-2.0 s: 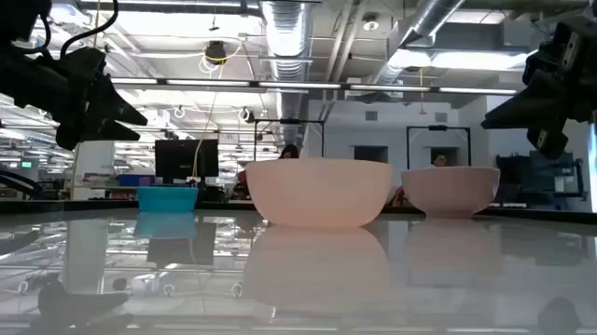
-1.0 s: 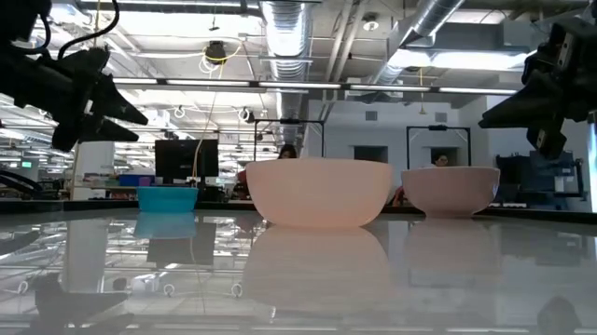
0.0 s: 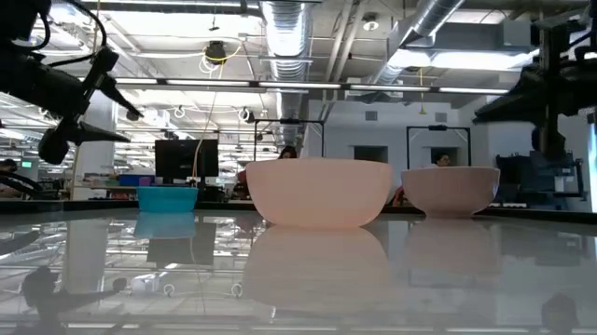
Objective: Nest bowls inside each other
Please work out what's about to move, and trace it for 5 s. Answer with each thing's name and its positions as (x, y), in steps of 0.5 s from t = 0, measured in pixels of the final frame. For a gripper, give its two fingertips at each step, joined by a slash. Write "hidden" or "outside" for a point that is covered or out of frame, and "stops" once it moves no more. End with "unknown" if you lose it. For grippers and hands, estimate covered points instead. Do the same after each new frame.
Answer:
translucent peach bowl: (319, 192) (319, 192) (319, 192) (319, 192) (322, 191) (326, 191) (361, 172) (396, 154) (432, 136) (442, 154) (447, 166)
robot's left gripper: (133, 132)/(144, 110) (163, 46)/(160, 17) (215, 36)/(220, 11) (226, 30)/(231, 6) stops
robot's right gripper: (472, 113)/(472, 113) (477, 8)/(475, 12) outside outside/(344, 16) (346, 108)/(336, 121) (344, 203)/(337, 205) (282, 118)/(282, 118) (332, 101)/(332, 101) (394, 139)/(394, 139) (409, 168)/(409, 168) (411, 175)/(414, 175)

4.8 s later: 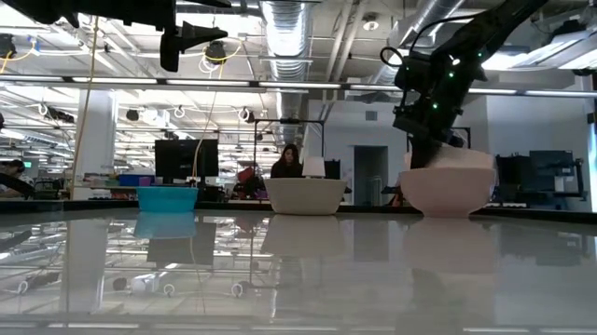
translucent peach bowl: (449, 166) (440, 165) (436, 165) (436, 165) (436, 165) (436, 165) (436, 165) hidden hidden hidden hidden
large pink bowl: (448, 192) (439, 192) stops
grey-beige bowl: (305, 196) (305, 196) (305, 196) (305, 196) (305, 196) (309, 187) (346, 145) (379, 133) (403, 146) (428, 159) (438, 168)
robot's left gripper: (229, 32)/(231, 6) (229, 32)/(231, 6) (228, 37)/(232, 11) (228, 43)/(232, 19) (228, 42)/(232, 17) (228, 44)/(232, 19) (228, 45)/(232, 20) (228, 46)/(232, 21) (228, 46)/(232, 21) (228, 46)/(232, 20) (226, 53)/(231, 28)
robot's right gripper: (409, 173)/(410, 174) (408, 173)/(417, 173) (388, 126)/(399, 133) (328, 105)/(333, 119) (295, 161)/(298, 165) (298, 193)/(298, 193) (308, 114)/(308, 114) (368, 128)/(368, 128) (400, 152)/(400, 152) (400, 167)/(400, 167) (406, 161)/(415, 157)

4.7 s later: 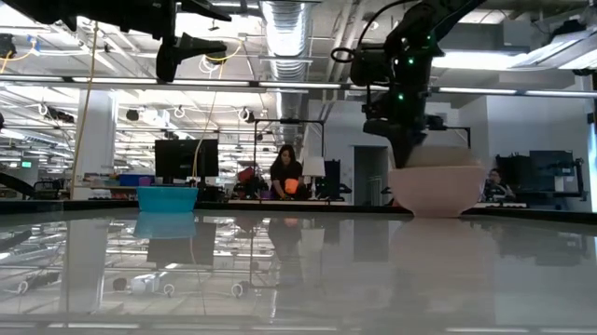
robot's left gripper: (228, 46)/(232, 20) (226, 54)/(231, 29) (195, 116)/(207, 103) (189, 140)/(203, 129) (184, 162)/(199, 154) (194, 161)/(209, 152) (193, 161)/(208, 153) (172, 177)/(187, 172) (177, 173)/(192, 168) stops
robot's right gripper: (405, 170)/(406, 169) (404, 135)/(417, 134) outside/(485, 4) outside outside outside outside outside (473, 87)/(473, 87) (421, 111)/(422, 111) (422, 167)/(422, 167)

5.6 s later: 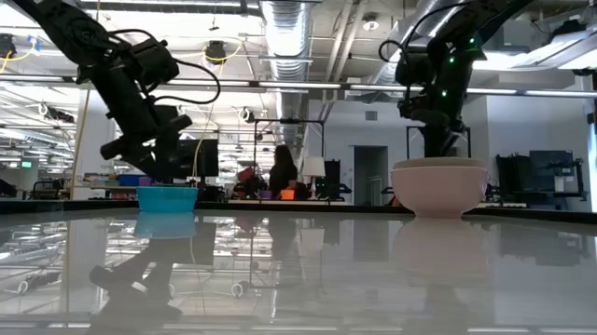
translucent blue bowl: (167, 199) (169, 199) (224, 164) (272, 104) (290, 45) (308, 16) (322, 42) (337, 68) (303, 117) (199, 200) (197, 209)
robot's left gripper: (163, 180)/(179, 176) (162, 209)/(176, 207) (249, 158)/(249, 158) (259, 101)/(259, 101) (267, 16)/(267, 16) outside outside outside (329, 34)/(329, 23) (294, 80)/(294, 69) (259, 106)/(257, 94)
robot's right gripper: (426, 166)/(430, 165) (413, 82)/(420, 90) (436, 23)/(439, 37) (417, 15)/(412, 31) outside/(349, 16) outside outside outside (362, 64)/(362, 64) (390, 35)/(390, 35) outside

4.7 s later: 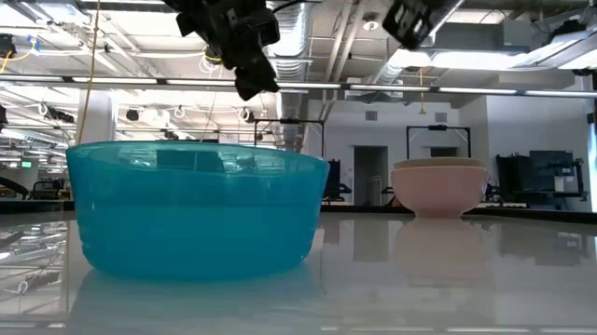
translucent blue bowl: (197, 209) (197, 209) (198, 209) (259, 177) (334, 189) (357, 212) (357, 212) (361, 188) (349, 211) (339, 134) (385, 112)
robot's left gripper: (278, 88)/(277, 77) (250, 122)/(249, 112) (246, 130)/(247, 122) (246, 130)/(248, 121) (246, 130)/(248, 121) (246, 129)/(248, 120) (246, 129)/(248, 120) (246, 130)/(248, 121) (246, 131)/(248, 122) (252, 130)/(253, 122) (259, 127)/(261, 119)
robot's right gripper: outside outside (338, 16)/(301, 71) (393, 199)/(340, 213) (392, 217)/(349, 225) (368, 126)/(329, 158) (464, 79)/(398, 133) (489, 179)/(419, 208) (435, 263)/(419, 265) (332, 145)/(332, 145) (373, 92)/(373, 92)

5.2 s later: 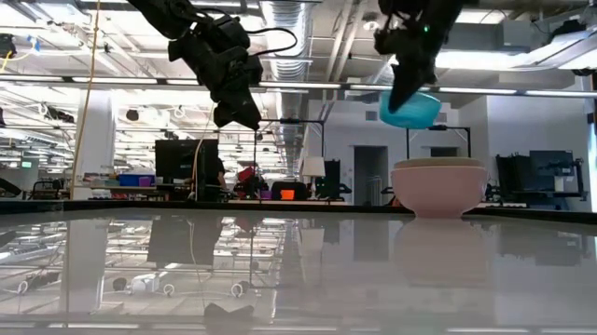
translucent blue bowl: (409, 109) (428, 139) (437, 159) (442, 168) stops
robot's left gripper: (259, 127)/(261, 119) (261, 125)/(263, 118) (261, 126)/(263, 118) (261, 126)/(263, 118) (267, 120)/(268, 112) (253, 53)/(254, 44) (199, 6)/outside outside (112, 0)/outside (142, 56)/(141, 43) (153, 88)/(152, 77)
robot's right gripper: (390, 107)/(390, 107) (407, 138)/(407, 138) (417, 165)/(417, 165) (423, 167)/(428, 167) (399, 96)/(409, 101) (459, 8)/(460, 20) outside/(518, 4) (543, 6)/(537, 22) (545, 13)/(538, 29) (543, 5)/(536, 21) (547, 17)/(540, 33)

